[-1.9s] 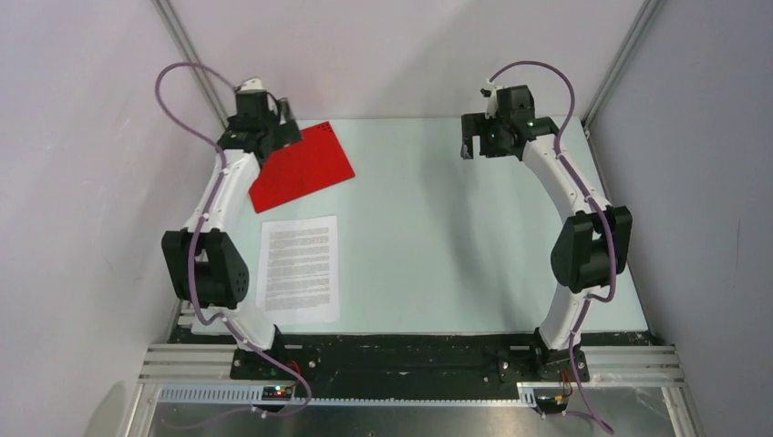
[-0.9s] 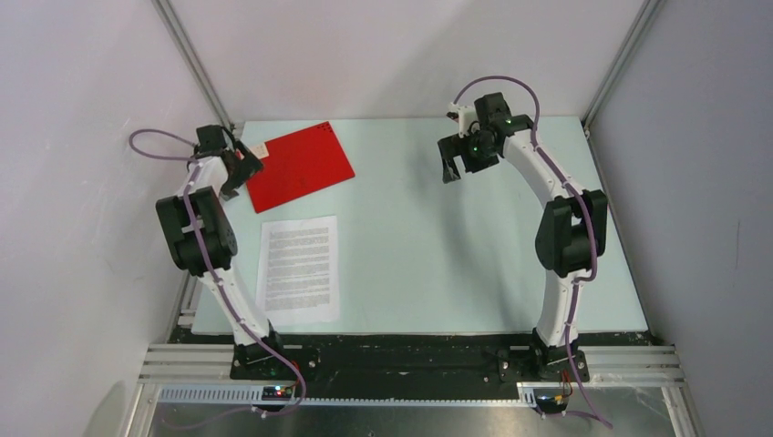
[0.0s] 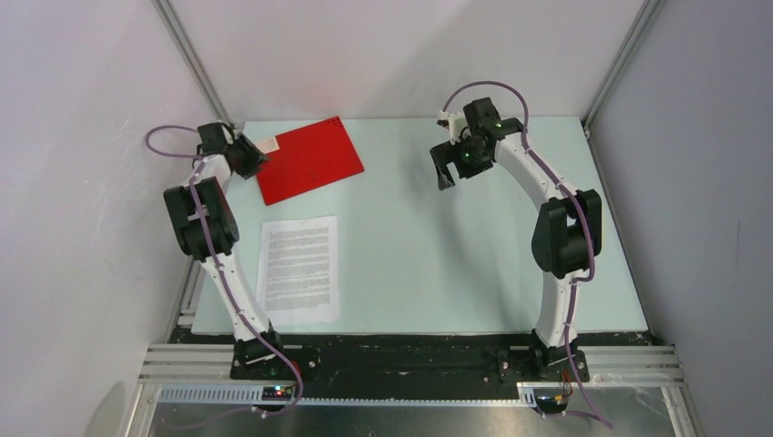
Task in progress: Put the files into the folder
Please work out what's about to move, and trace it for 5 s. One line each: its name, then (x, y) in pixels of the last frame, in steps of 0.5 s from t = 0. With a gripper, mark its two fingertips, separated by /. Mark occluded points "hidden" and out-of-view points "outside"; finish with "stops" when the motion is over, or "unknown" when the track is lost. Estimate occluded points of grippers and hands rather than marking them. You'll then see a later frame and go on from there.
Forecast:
red folder with black interior: (306, 161) (306, 161) (306, 161) (311, 158) (329, 155) (368, 155) (412, 157) (440, 158) (445, 160) (449, 166) (450, 169)
robot's left gripper: (261, 168)/(270, 159) (259, 171)/(276, 152) (244, 170)/(263, 152) (258, 169)/(270, 154) (275, 159)/(283, 147) (328, 162)/(332, 153) (378, 165)/(383, 155) (398, 171)/(404, 158) (422, 166)/(422, 166) (425, 171)/(425, 171) (427, 174)/(427, 174)
robot's right gripper: (441, 188)/(466, 176) (443, 190)/(468, 177) (443, 193)/(469, 180) (444, 196)/(469, 183) (444, 197)/(470, 184) (445, 196)/(470, 184) (454, 173)/(479, 175) (455, 158)/(477, 166) (456, 167)/(477, 180) (451, 164)/(471, 182) (452, 171)/(474, 189)

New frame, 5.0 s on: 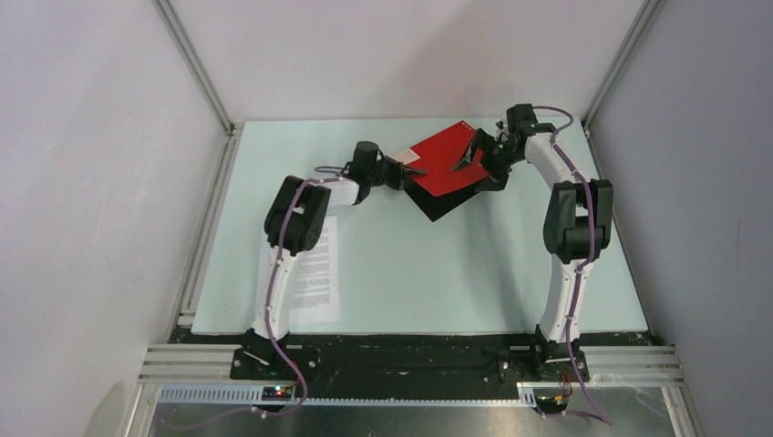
red folder with black interior: (451, 169) (448, 171) (448, 172) (452, 170) (466, 165) (483, 177) (485, 207) (467, 219) (448, 227) (435, 229) (435, 229)
robot's left gripper: (427, 173)/(427, 173) (426, 175)/(426, 175) (427, 177)/(427, 177) (426, 204)/(432, 177) (380, 167)/(397, 143) (352, 145)/(380, 141) (342, 160)/(370, 157) (335, 165)/(362, 160) (315, 153)/(340, 142) (330, 180)/(354, 168) (341, 218)/(365, 208)
robot's right gripper: (453, 171)/(475, 189) (456, 164)/(473, 183) (459, 165)/(471, 187) (465, 158)/(465, 158) (481, 135)/(481, 135) (490, 168)/(490, 168) (468, 179)/(478, 183) (429, 167)/(439, 173) (394, 172)/(406, 185) (435, 171)/(454, 175) (463, 189)/(480, 190)

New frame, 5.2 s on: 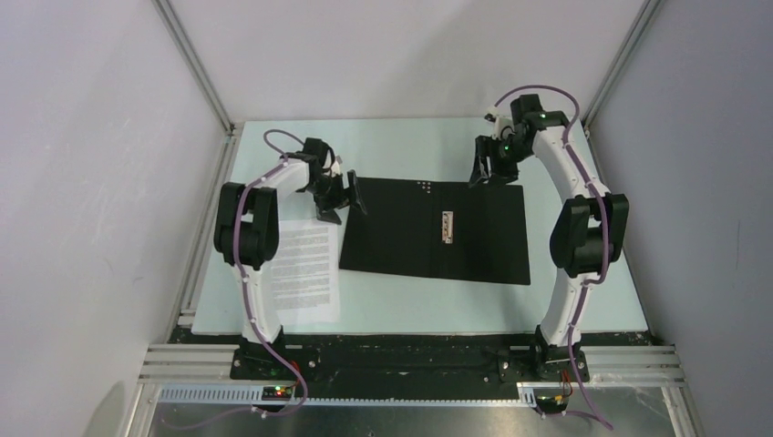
red folder with black interior: (435, 229) (452, 232) stops
robot's left gripper: (341, 223)/(366, 213) (360, 260)/(386, 259) (344, 221)/(373, 222) (415, 179)/(432, 175) (446, 206)/(454, 204) (450, 212)/(454, 210) stops
robot's right gripper: (470, 185)/(486, 187) (472, 216)/(479, 217) (472, 223)/(472, 223) (484, 214)/(484, 214) (487, 212)/(487, 212) (479, 225)/(479, 225) (469, 229)/(469, 229) (458, 230)/(458, 230) (460, 233)/(460, 233) stops

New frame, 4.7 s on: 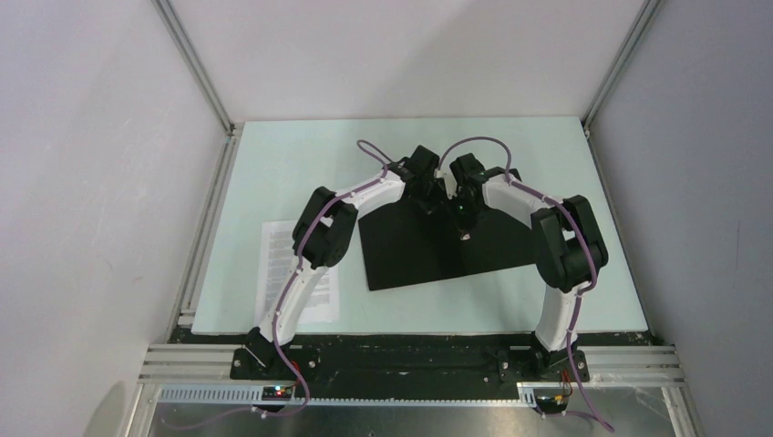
red folder with black interior: (452, 229) (453, 230) (454, 231) (454, 233) (454, 233) (454, 233) (454, 233) (453, 235) (447, 237) (439, 239) (438, 243)
robot's left gripper: (452, 212)/(452, 212) (452, 212)/(452, 212) (451, 211)/(451, 211) (425, 176)/(445, 169) (368, 158)/(394, 169) (353, 169)/(381, 179) (349, 164)/(378, 175) (339, 161)/(368, 170) (328, 165)/(356, 174) (320, 176)/(347, 184) (321, 180)/(349, 186)
robot's right gripper: (461, 235)/(462, 235) (464, 235)/(464, 235) (460, 195)/(461, 195) (485, 191)/(499, 180) (477, 220)/(476, 204) (466, 224)/(463, 215) (464, 217)/(462, 213) (459, 212)/(459, 212) (452, 211)/(452, 211) (453, 220)/(453, 220) (449, 219)/(449, 219)

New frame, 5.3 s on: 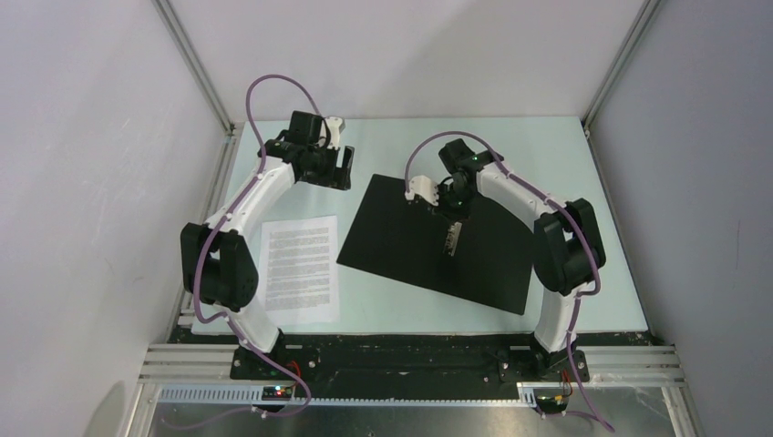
robot's left gripper: (321, 180)/(349, 185) (321, 180)/(349, 185) (321, 180)/(349, 185) (312, 182)/(344, 186) (251, 226)/(279, 215) (245, 243)/(271, 230) (247, 250)/(273, 236) (251, 258)/(276, 244) stops
robot's right gripper: (451, 221)/(451, 221) (455, 224)/(455, 224) (448, 223)/(448, 223) (446, 190)/(451, 178) (423, 179)/(442, 163) (357, 210)/(372, 206) (332, 209)/(344, 210) (323, 213)/(332, 214) (322, 213)/(329, 214) (325, 223)/(330, 224) (319, 236)/(320, 236)

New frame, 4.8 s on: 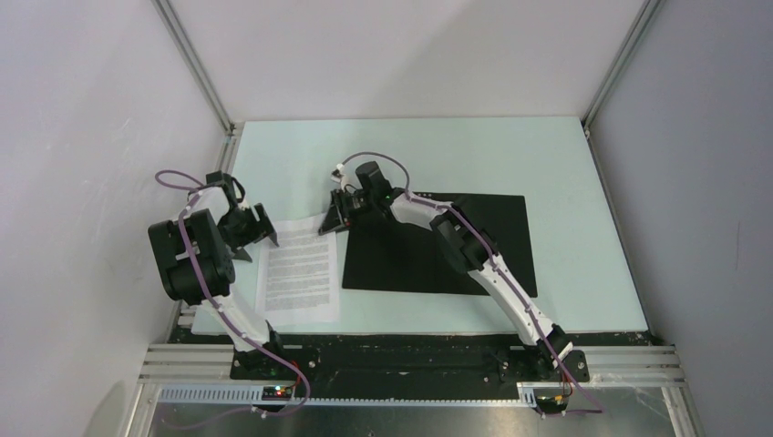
white sheet with printed paragraphs: (298, 269) (308, 235) (348, 177) (400, 159) (448, 165) (462, 183) (480, 183) (464, 190) (411, 185) (378, 210) (367, 229)
robot's left gripper: (251, 260)/(276, 245) (242, 251)/(272, 233) (251, 226)/(283, 212) (279, 179)/(311, 175) (310, 171)/(339, 173) (328, 176)/(355, 180) (335, 186)/(363, 189) (360, 175)/(383, 182) (310, 157)/(335, 162) (310, 214)/(333, 205) (319, 236)/(345, 227)
robot's right gripper: (319, 234)/(323, 235) (322, 218)/(322, 218) (357, 144)/(357, 144) (420, 132)/(420, 132) (462, 138)/(462, 138) (486, 152)/(486, 152) (500, 149)/(500, 149) (475, 170)/(475, 170) (429, 141)/(429, 141) (396, 189)/(409, 192) (402, 199)/(417, 203)

